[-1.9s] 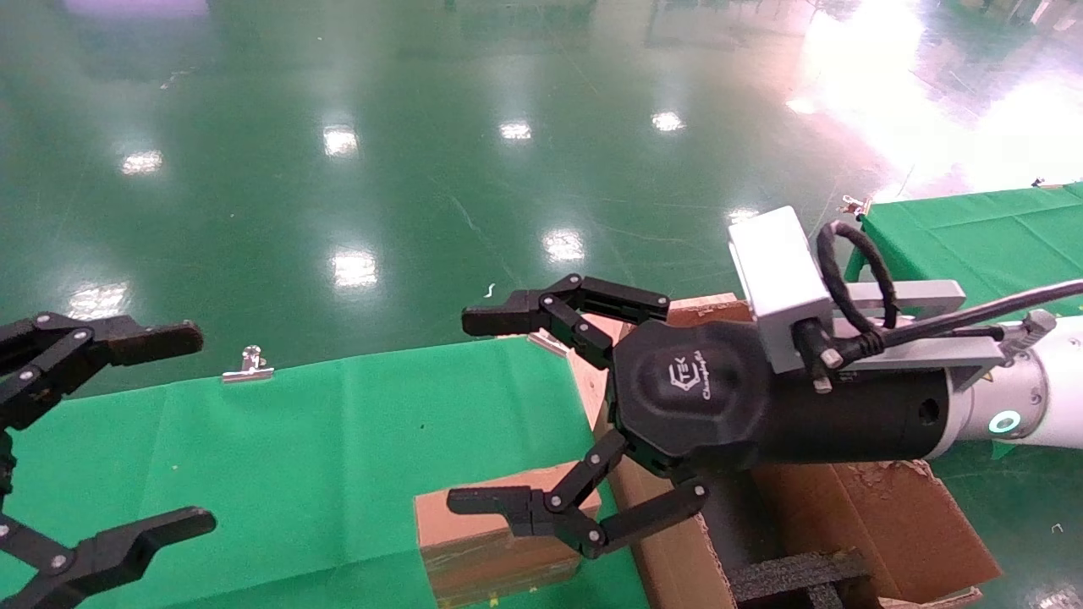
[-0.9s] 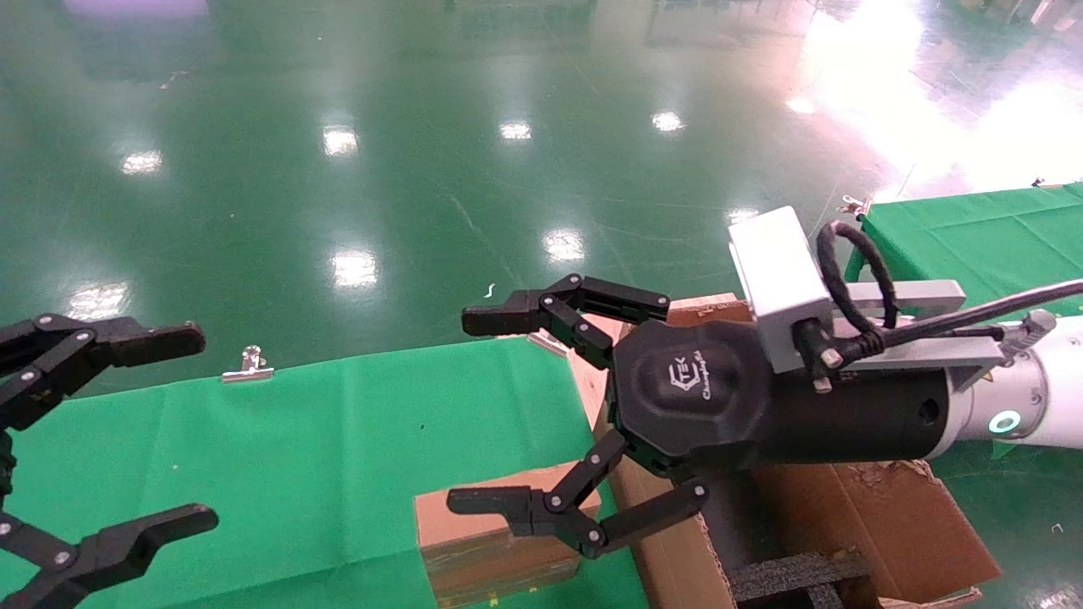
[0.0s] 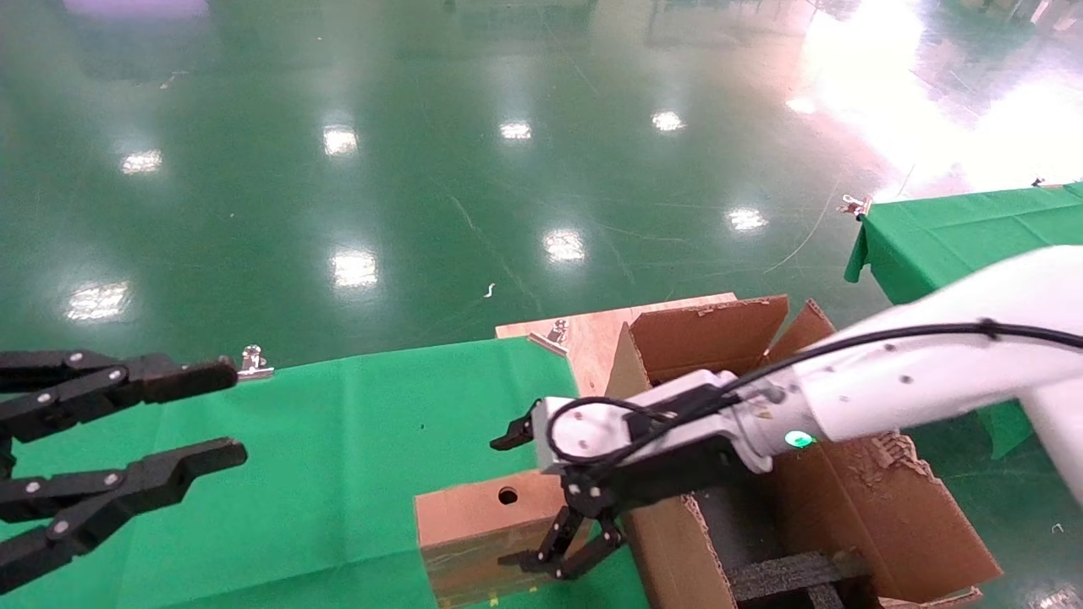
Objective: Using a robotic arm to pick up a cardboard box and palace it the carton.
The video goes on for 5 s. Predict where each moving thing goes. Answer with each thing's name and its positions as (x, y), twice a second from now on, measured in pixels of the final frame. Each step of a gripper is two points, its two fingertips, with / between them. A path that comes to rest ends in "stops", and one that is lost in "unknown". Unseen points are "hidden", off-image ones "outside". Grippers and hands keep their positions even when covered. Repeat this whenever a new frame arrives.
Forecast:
small brown cardboard box: (504, 535) (504, 535) (504, 535) (503, 527) (498, 507) (494, 420) (586, 342) (688, 313) (806, 354) (816, 371) (845, 416)
robot's left gripper: (108, 481)/(102, 398) (115, 448)/(113, 424) (115, 445)/(113, 426) (111, 471)/(105, 404) (90, 516)/(81, 378) (74, 538)/(66, 368) stops
robot's right gripper: (506, 558)/(496, 466) (535, 550)/(512, 469) (541, 546)/(515, 469) (534, 542)/(514, 478) (523, 519)/(514, 486) (517, 394)/(514, 373) (567, 297)/(566, 276) (749, 276)/(752, 259) (850, 327)/(854, 313) (838, 345)/(843, 334) (858, 380)/(865, 374)

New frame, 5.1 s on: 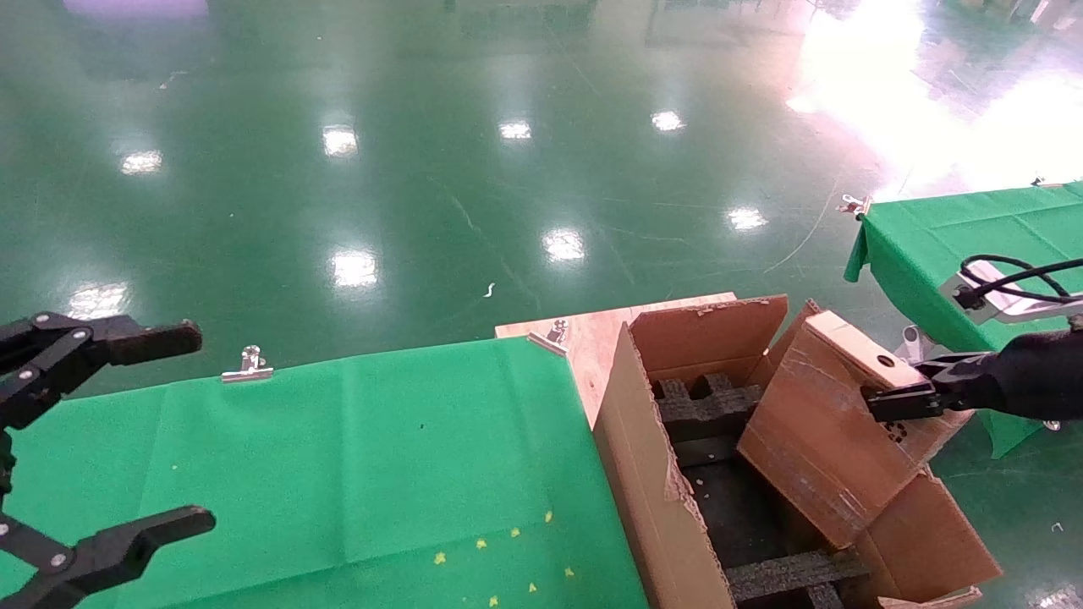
small brown cardboard box: (853, 426) (841, 421) (860, 420) (850, 426) (827, 443) (809, 460) (803, 470) (802, 477) (801, 478) (794, 487) (785, 496)
robot's right gripper: (862, 382)/(869, 377) (866, 381)/(873, 377) (881, 384)/(890, 382) (865, 398)/(874, 396) (835, 415)/(843, 413) (811, 437)/(819, 435) (803, 461)/(810, 459) (800, 471)/(808, 469) (798, 467)/(813, 463) (779, 440)/(815, 430) (709, 352)/(758, 338)

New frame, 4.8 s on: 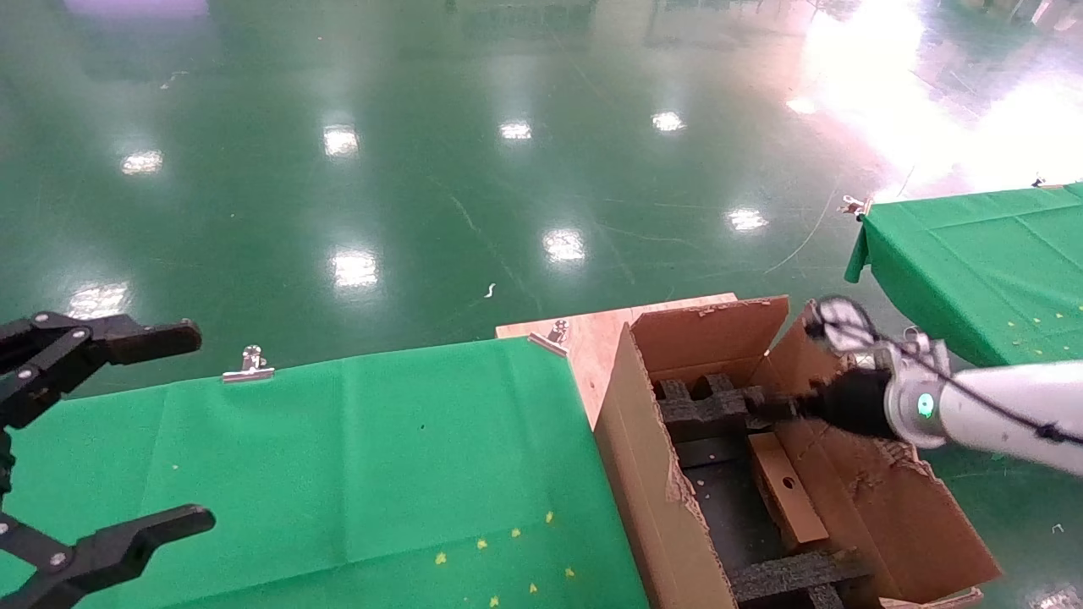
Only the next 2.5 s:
robot's right gripper: (744, 387)/(789, 375) (662, 321)/(715, 308) (646, 329)/(697, 313) (588, 365)/(634, 336) (525, 403)/(562, 352) (472, 444)/(495, 356)

